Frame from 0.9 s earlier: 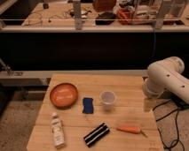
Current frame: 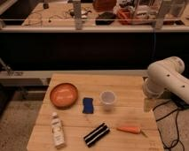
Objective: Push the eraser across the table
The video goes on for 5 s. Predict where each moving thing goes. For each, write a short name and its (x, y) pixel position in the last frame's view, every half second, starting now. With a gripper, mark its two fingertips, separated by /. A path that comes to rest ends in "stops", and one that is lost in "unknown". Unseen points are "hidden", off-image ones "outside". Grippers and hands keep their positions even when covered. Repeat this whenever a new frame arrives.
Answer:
robot's right gripper: (146, 109)/(140, 87) (146, 109)/(140, 87) (142, 113)/(136, 91) (138, 118)/(131, 96) (134, 123)/(126, 101) (129, 126)/(121, 104) (125, 128)/(116, 106) (122, 125)/(116, 111) (118, 121)/(116, 117) (117, 123)/(116, 121) (116, 125)/(115, 123)

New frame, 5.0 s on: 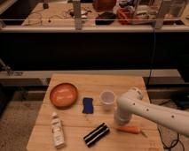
black eraser with white stripes: (97, 135) (97, 135) (97, 135) (97, 135) (96, 135) (92, 137) (88, 138) (85, 139) (84, 140) (83, 140) (82, 142)
robot's right gripper: (116, 125)/(115, 123) (114, 126)/(114, 124) (113, 126)/(112, 125) (112, 127)/(111, 126) (109, 128)/(108, 127) (104, 128)/(104, 127) (100, 129)/(100, 127) (98, 129)/(97, 127) (95, 129)/(95, 127) (95, 129)/(94, 127) (94, 129)/(93, 127)

